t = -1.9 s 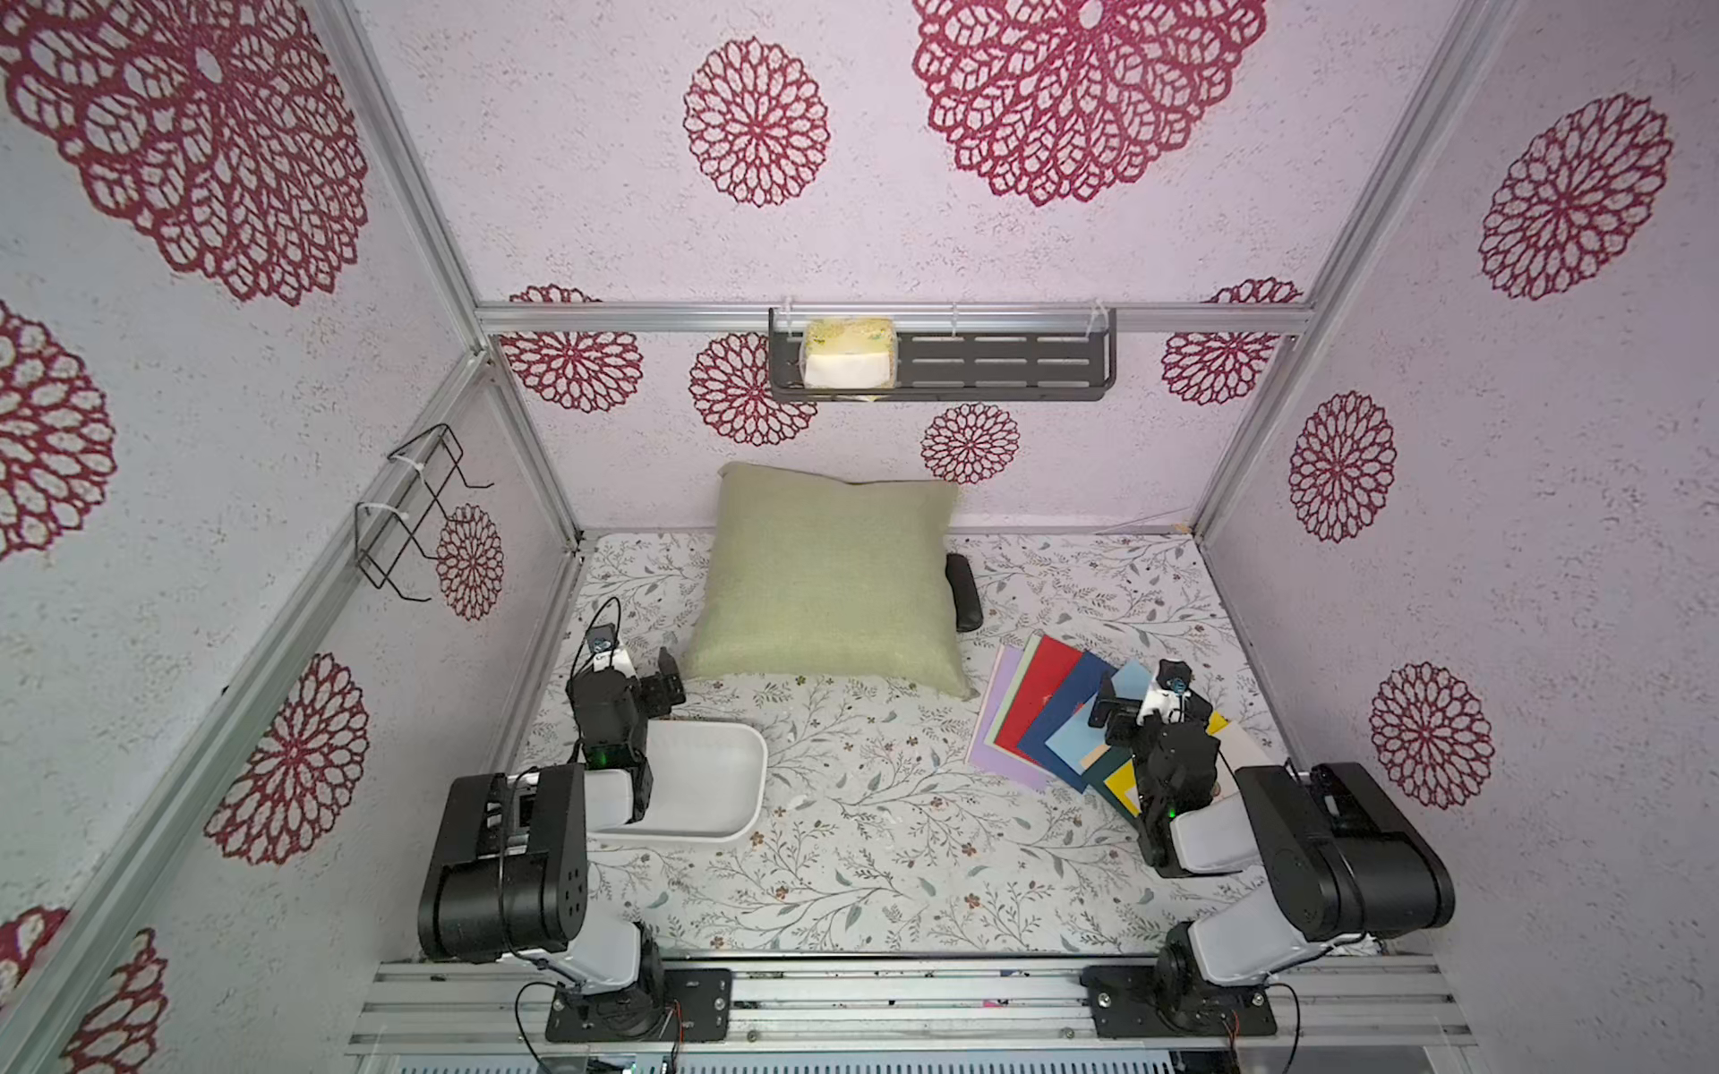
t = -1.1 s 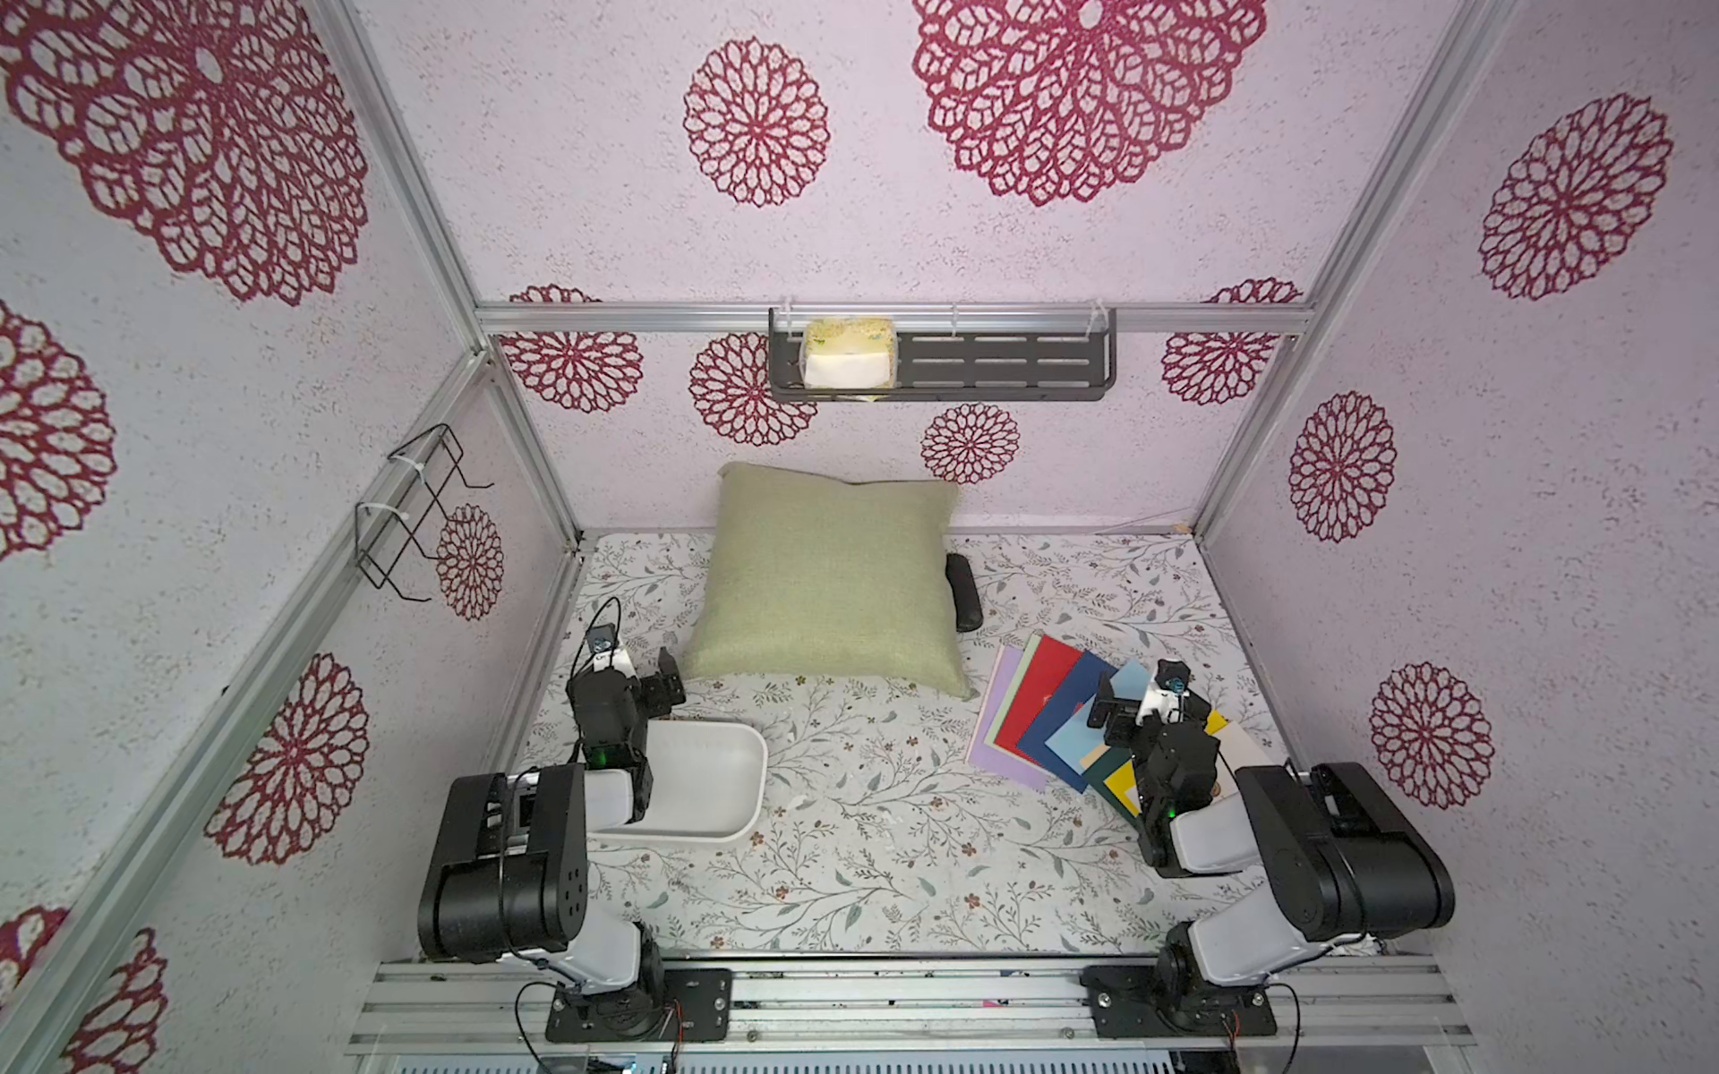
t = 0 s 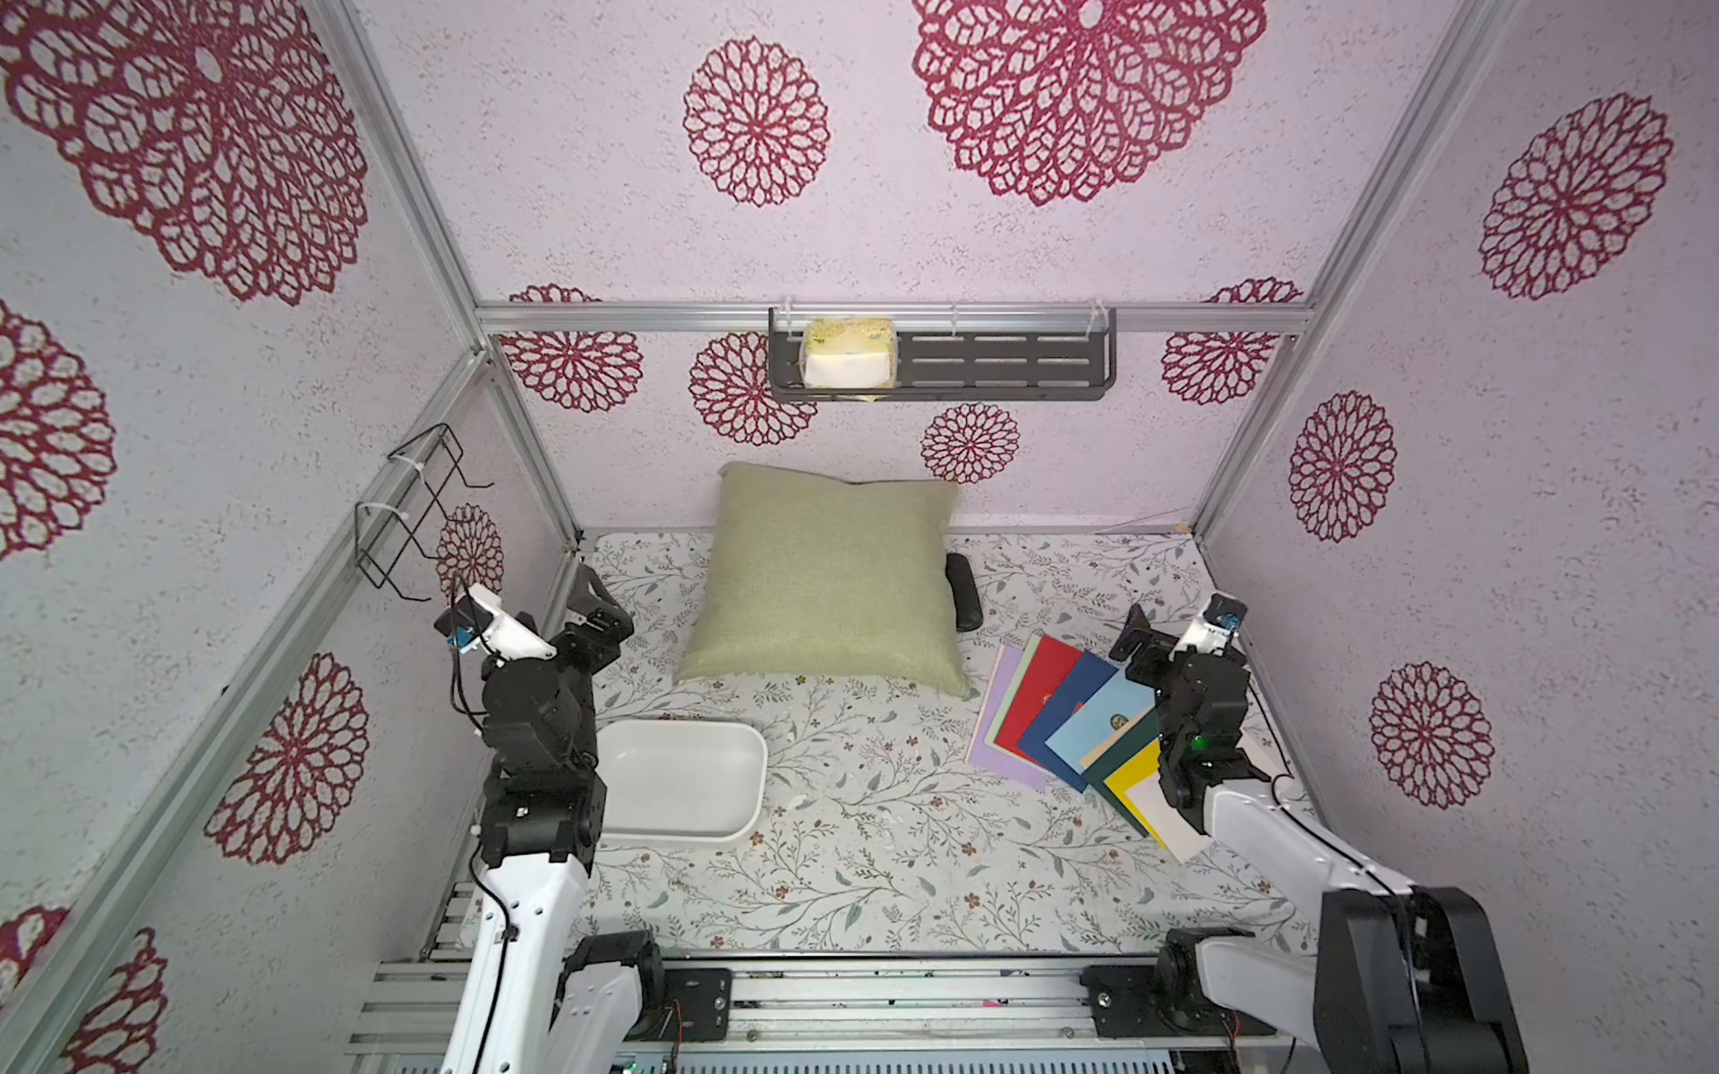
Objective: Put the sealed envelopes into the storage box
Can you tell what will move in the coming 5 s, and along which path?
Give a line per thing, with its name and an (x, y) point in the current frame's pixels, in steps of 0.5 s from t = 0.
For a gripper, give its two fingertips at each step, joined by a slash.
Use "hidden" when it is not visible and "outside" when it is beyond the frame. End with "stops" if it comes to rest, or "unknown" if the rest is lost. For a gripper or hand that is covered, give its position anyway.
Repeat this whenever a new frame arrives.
white storage box: (674, 779) (670, 779) (724, 762) (799, 739) (819, 733) stops
light blue envelope: (1107, 720) (1107, 720) (1107, 720) (1107, 720) (1107, 720) (1107, 720) (1116, 727) (1118, 732) (1113, 737) (1096, 748) (1089, 753)
navy blue envelope: (1080, 720) (1080, 720) (1080, 720) (1080, 720) (1080, 720) (1082, 720) (1090, 731) (1084, 739) (1076, 741) (1061, 751) (1054, 758)
red envelope: (1048, 703) (1048, 703) (1048, 703) (1048, 703) (1048, 703) (1048, 710) (1055, 736) (1047, 756) (1040, 762) (1030, 776) (1023, 785)
pale green envelope: (1037, 703) (1037, 703) (1037, 703) (1037, 703) (1037, 703) (1039, 710) (1047, 740) (1041, 761) (1037, 767) (1025, 784) (1017, 794)
lilac envelope: (1023, 717) (1023, 717) (1023, 717) (1023, 717) (1023, 717) (1023, 726) (1044, 760) (1047, 786) (1045, 794) (1031, 811) (1023, 820)
robot's left gripper: (533, 617)/(594, 572) (720, 757)/(783, 732) (771, 775)/(789, 770) (891, 718)/(897, 717) (875, 707)/(921, 700) (852, 714)/(902, 707) (882, 719)/(933, 714) (911, 744)/(963, 743) (921, 757)/(972, 754) (956, 760)/(1005, 757) (983, 744)/(1030, 738)
robot's right gripper: (1134, 610)/(1204, 633) (1092, 683)/(1154, 705) (1089, 688)/(1150, 711) (1088, 692)/(1147, 714) (1023, 677)/(1074, 689) (970, 699)/(1007, 703) (1000, 748)/(1038, 751) (1001, 761)/(1032, 766) (1020, 739)/(1054, 748) (1038, 739)/(1068, 750) (1038, 738)/(1068, 750)

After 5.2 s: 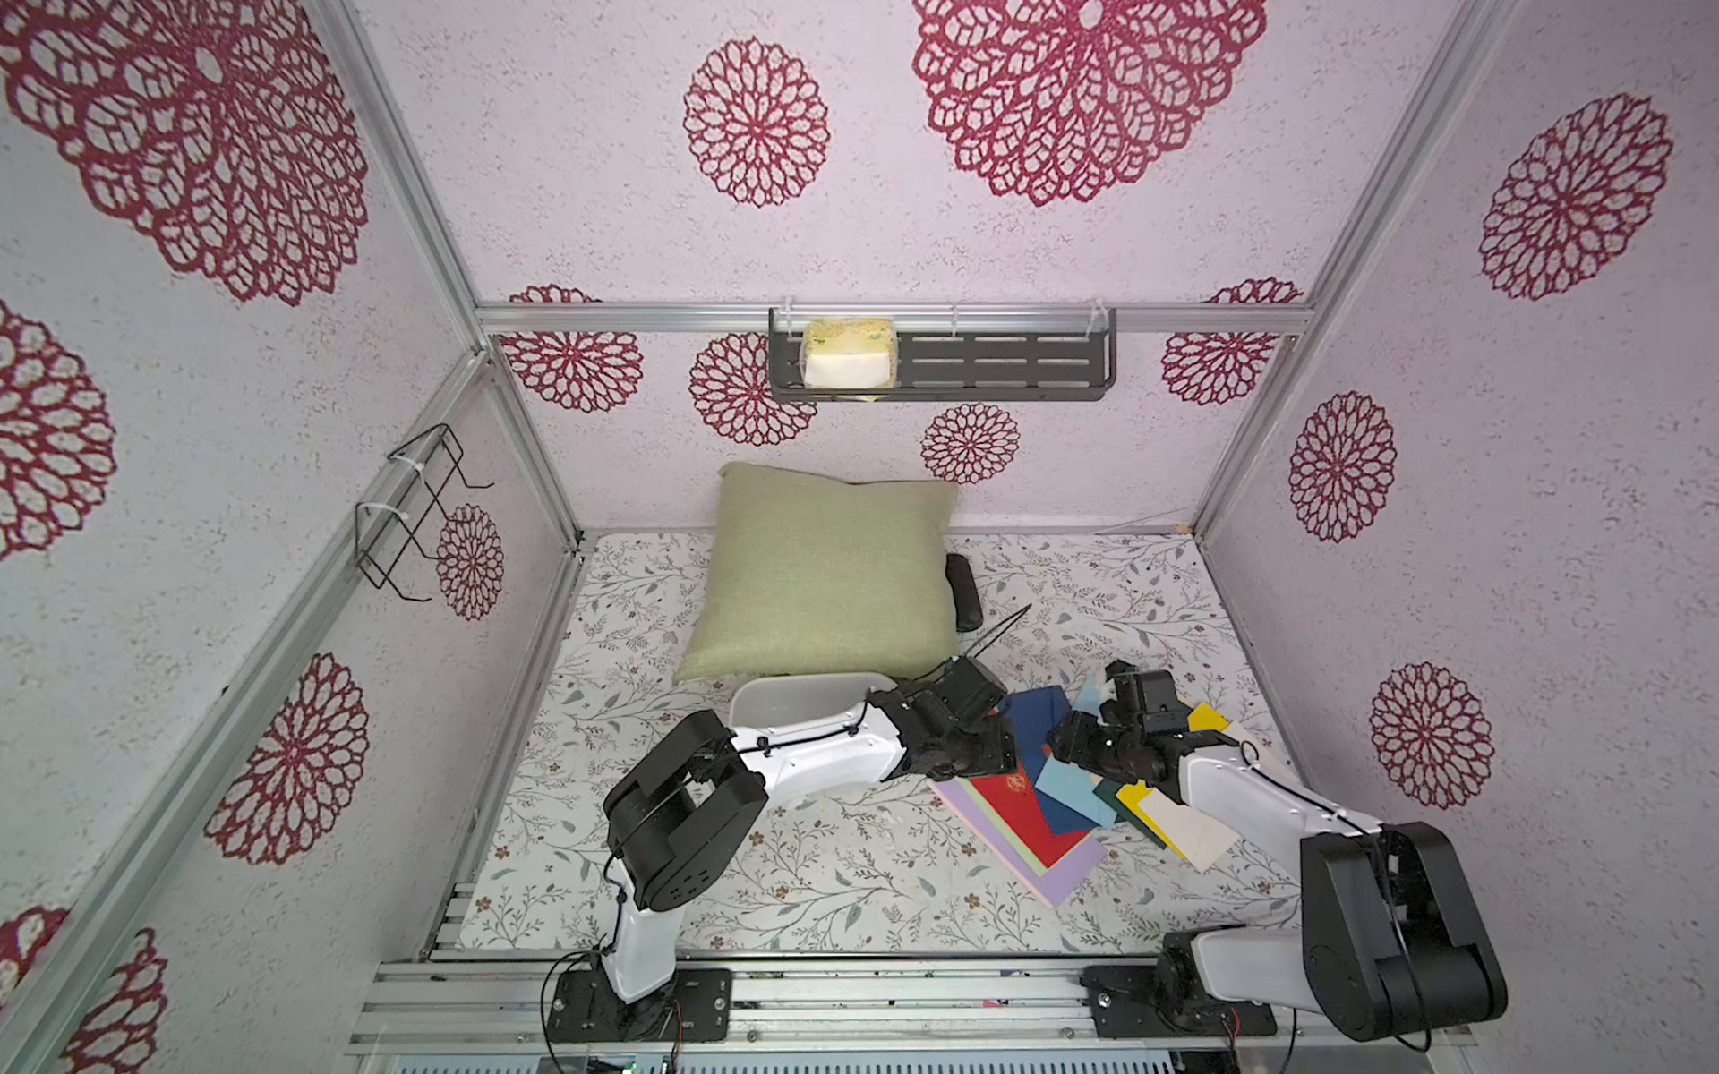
cream envelope: (1211, 797) (1208, 796) (1162, 782) (1100, 767) (1078, 763) (1053, 760) (1050, 759) (1049, 756) (1046, 752) (1044, 749) (1026, 715)
robot's left gripper: (973, 759)/(1020, 753) (973, 763)/(1019, 756) (969, 766)/(1015, 760) (971, 763)/(1017, 758) (991, 761)/(1034, 756) (995, 780)/(1033, 774) (974, 769)/(1017, 765) (995, 775)/(1034, 769) (1009, 774)/(1040, 761) (1024, 765)/(1025, 765) (981, 702)/(983, 701)
robot's right gripper: (1049, 737)/(1083, 750) (1152, 727)/(1191, 759) (1097, 729)/(1129, 752) (1069, 724)/(1104, 741) (1049, 741)/(1081, 756) (1030, 742)/(1061, 756) (1029, 740)/(1059, 755) (1026, 737)/(1056, 751) (1026, 736)/(1056, 750) (1026, 736)/(1056, 749) (1032, 688)/(1067, 697)

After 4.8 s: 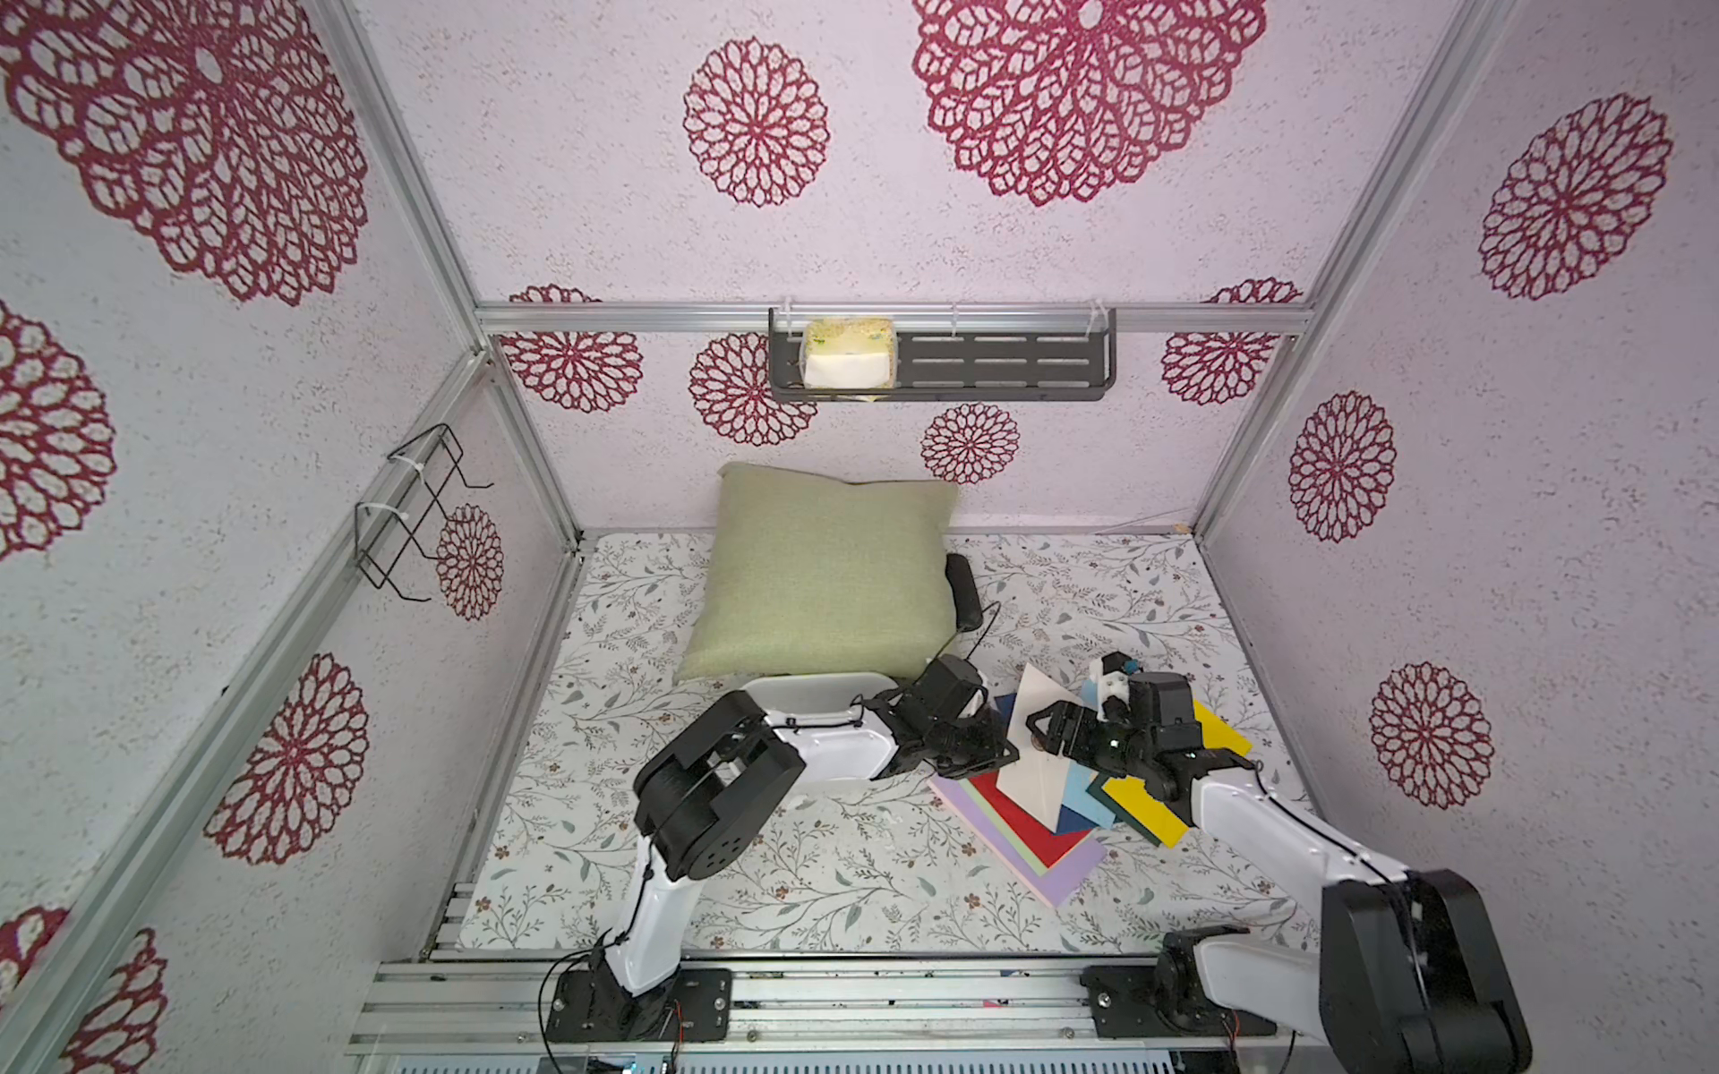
cream envelope: (1042, 746) (1002, 668) (959, 643) (916, 626) (841, 687) (824, 721) (808, 741) (808, 736) stops
robot's left gripper: (1015, 754)/(1016, 754) (961, 681)/(962, 681) (962, 689)/(964, 688) (743, 705)/(786, 671) (634, 774)/(681, 725) (631, 779)/(678, 731) (640, 782)/(686, 734) (641, 782)/(688, 734) (641, 781)/(687, 733) (646, 779)/(692, 732) (657, 776)/(700, 732)
robot's right gripper: (1028, 722)/(1065, 738) (1020, 700)/(1040, 696) (1018, 690)/(1018, 690) (944, 658)/(945, 657) (858, 692)/(858, 689) (854, 715)/(854, 713) (843, 741)/(840, 724) (832, 721)/(829, 691) (824, 692)/(828, 663) (833, 695)/(841, 672) (837, 695)/(846, 673)

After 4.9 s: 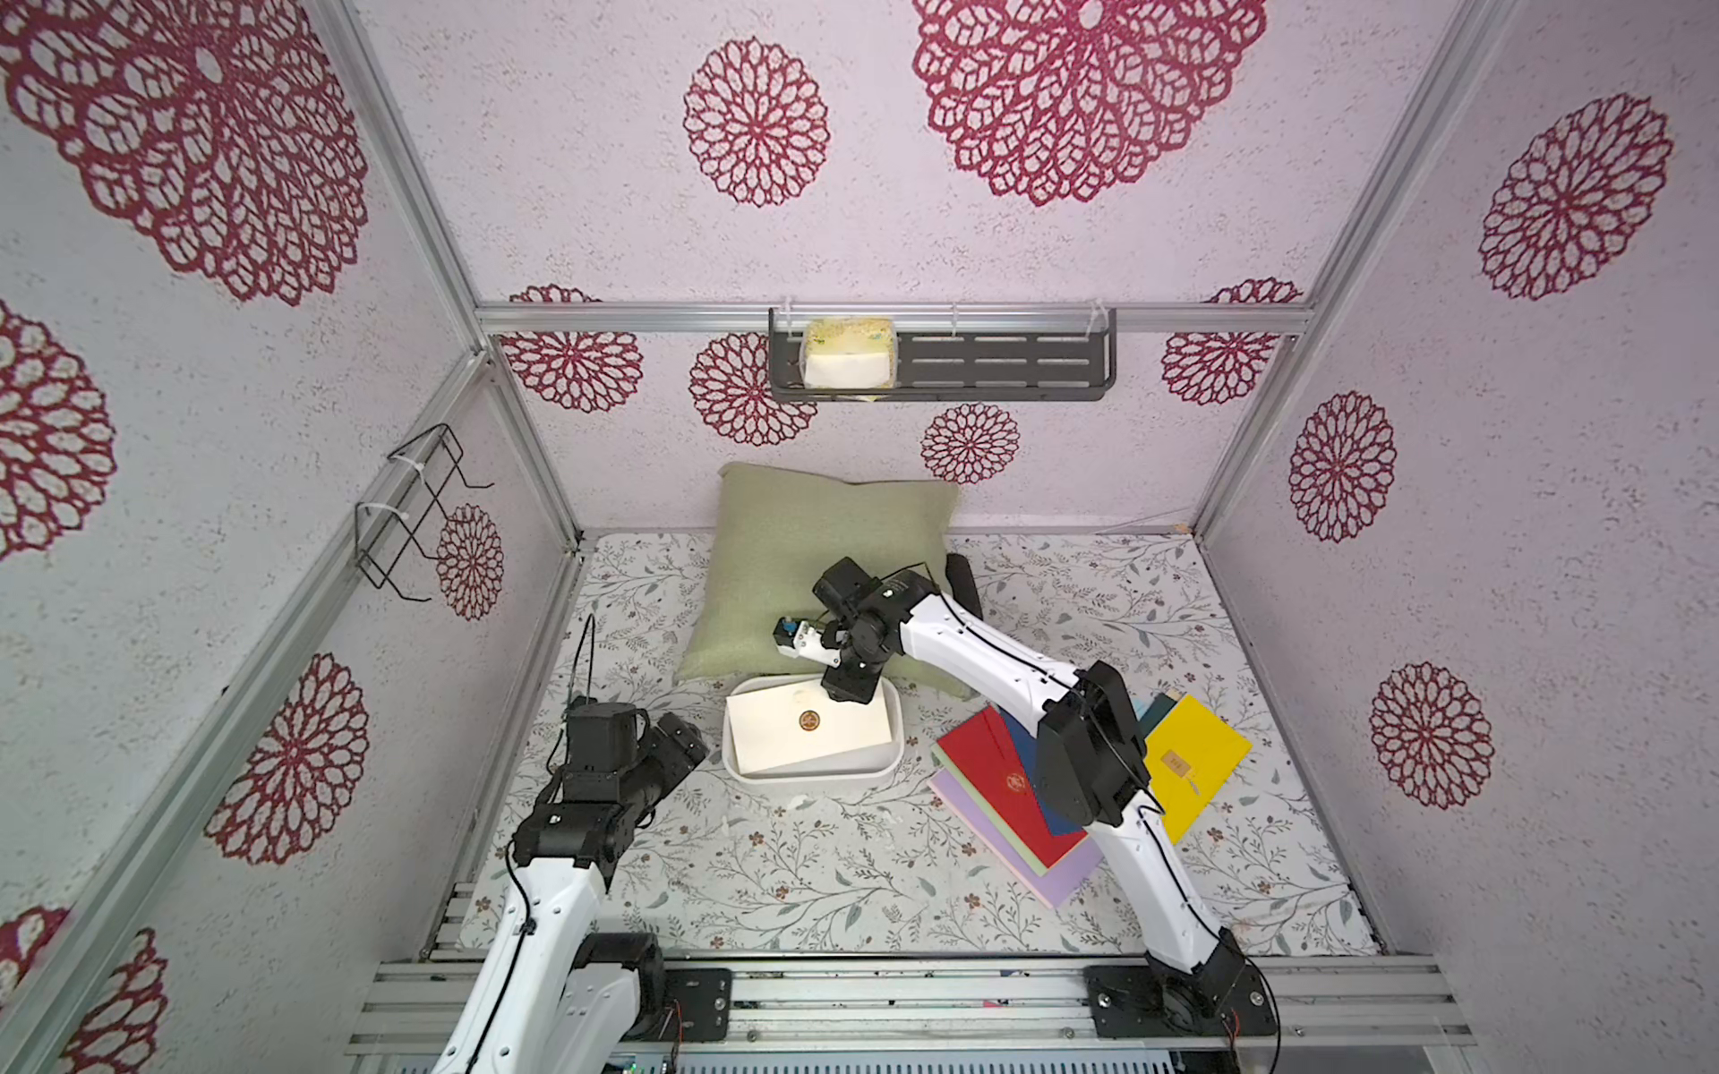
yellow envelope: (1179, 771) (1179, 771) (1179, 771) (1167, 765) (1152, 760) (1125, 761) (1112, 755) (1102, 750) (1101, 747) (1094, 743) (1058, 665)
dark green envelope: (1155, 765) (1155, 765) (1155, 765) (1148, 761) (1137, 758) (1119, 760) stops
robot's left gripper: (652, 777)/(696, 731) (679, 775)/(720, 737) (691, 763)/(733, 730) (779, 746)/(829, 731) (867, 741)/(920, 736) (968, 735)/(1014, 735) (1028, 746)/(1057, 744) (1034, 758)/(1062, 755) (1054, 758)/(1078, 752) (1056, 760)/(1058, 760) (1033, 681)/(1035, 681)
robot's right gripper: (836, 696)/(845, 674) (845, 705)/(853, 684) (879, 673)/(900, 646) (1129, 729)/(1169, 751) (1116, 734)/(1144, 757) (1062, 741)/(1097, 756) (1091, 739)/(1123, 758) (1077, 737)/(1106, 755) (1075, 736)/(1104, 754) (1070, 737)/(1099, 757) (1080, 664)/(1108, 677)

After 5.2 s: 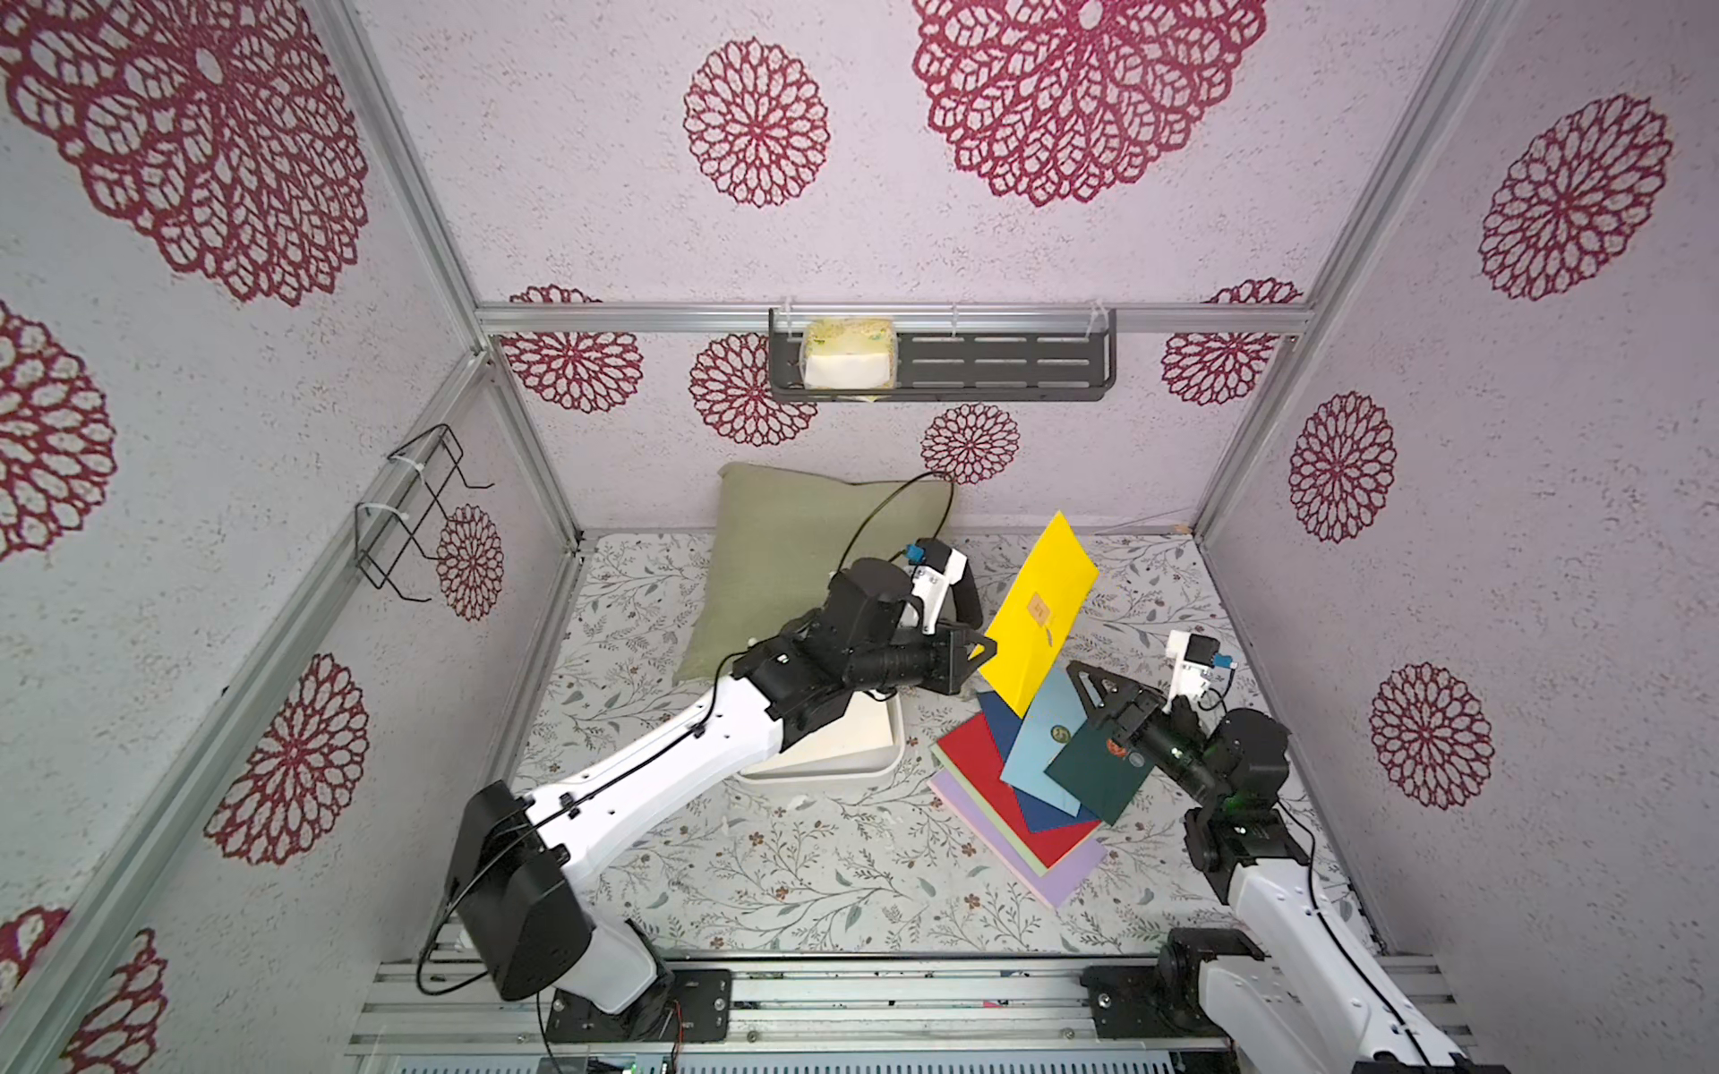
yellow envelope: (1037, 615) (1042, 644) (1044, 653) (1036, 657) (969, 642) (865, 675) (823, 733) stops
robot's left gripper: (994, 650)/(996, 650) (979, 686)/(981, 687) (970, 696)/(972, 696) (962, 696)/(963, 696) (750, 699)/(800, 669) (627, 767)/(680, 717) (625, 774)/(678, 724) (627, 773)/(679, 723) (628, 773)/(680, 724) (676, 748)/(724, 710) (850, 720)/(906, 711)
robot's right gripper: (1070, 665)/(1091, 672) (1038, 663)/(1037, 663) (1039, 662)/(1038, 661) (1041, 666)/(1041, 666) (980, 631)/(981, 629) (850, 674)/(851, 672) (832, 737)/(832, 735) (829, 749)/(827, 733) (815, 710)/(815, 680) (941, 664)/(973, 644) (1106, 748)/(1139, 763)

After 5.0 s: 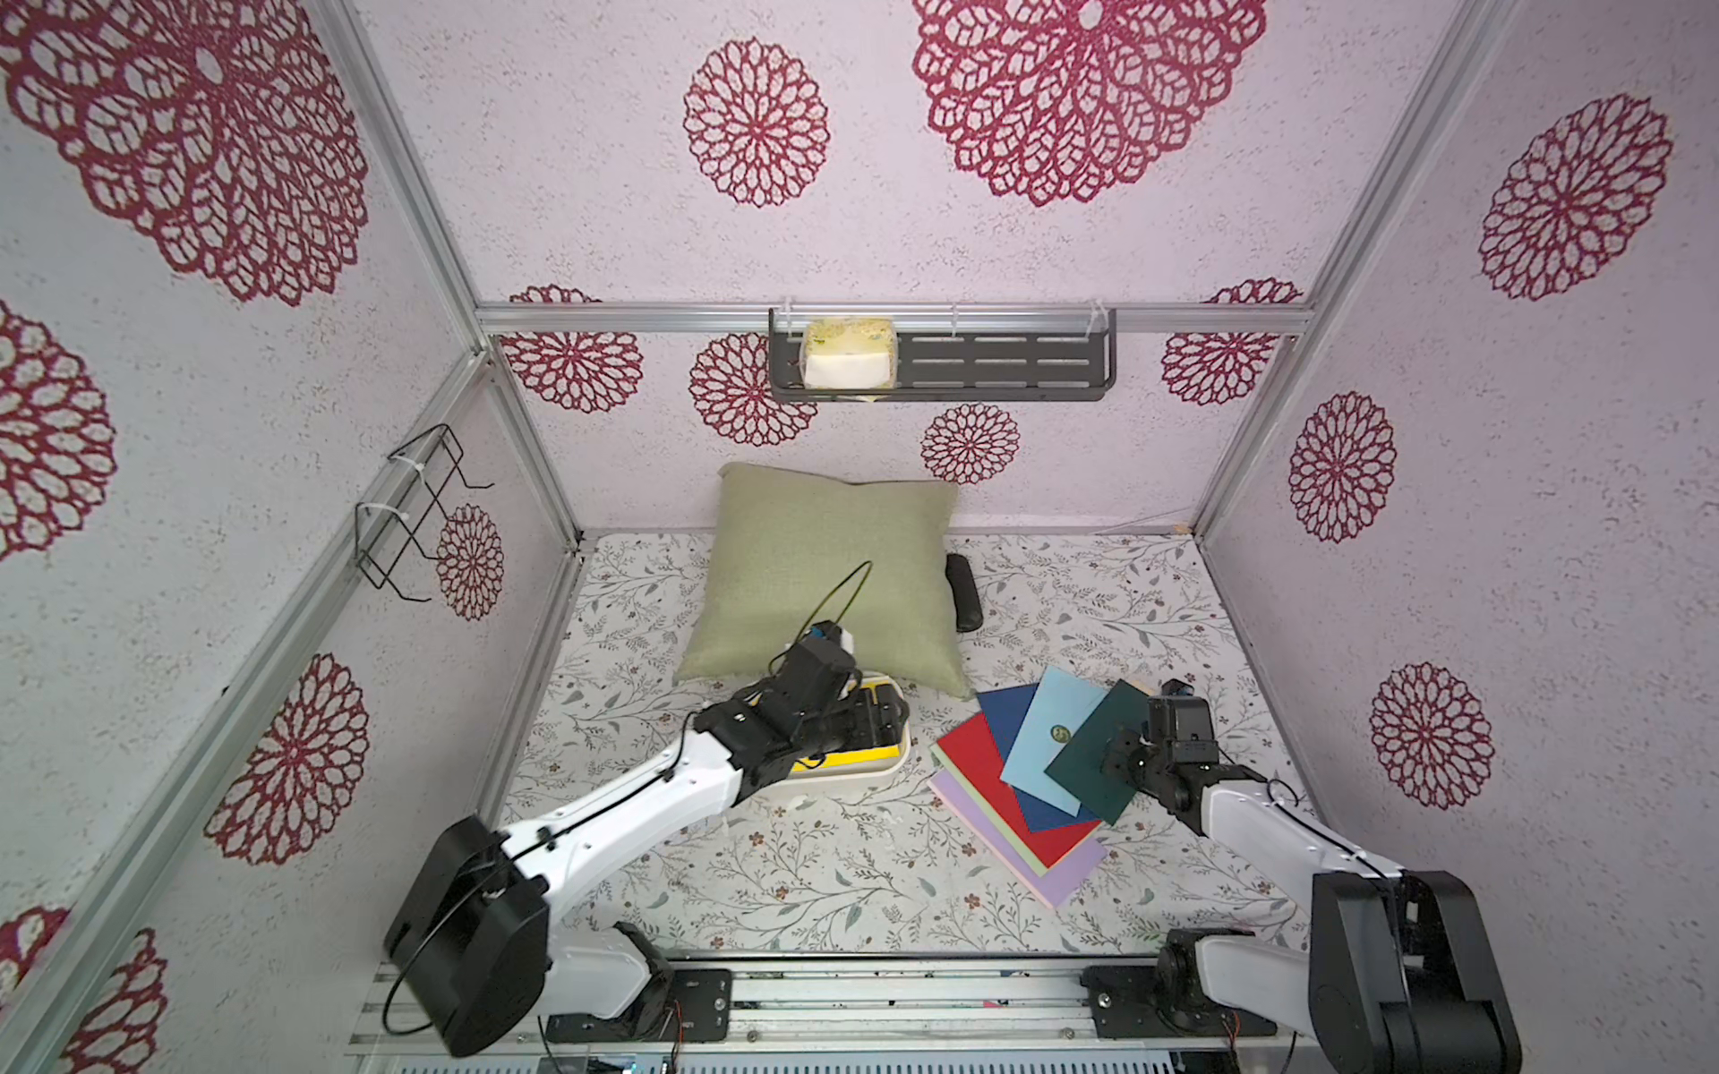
robot's left gripper: (851, 720)/(906, 711) (1000, 715)/(1051, 716) (1012, 745)/(1060, 741) (1024, 759)/(1062, 752) (1043, 773)/(1065, 767) (1040, 776)/(1057, 773) (1040, 787)/(1058, 784) (1050, 778)/(1060, 776) (1051, 770)/(1064, 768) (1045, 773)/(1058, 770) (1045, 769)/(1046, 768)
robot's right gripper: (1106, 748)/(1139, 763) (1098, 753)/(1128, 769) (1078, 744)/(1103, 759) (1073, 743)/(1098, 758) stops

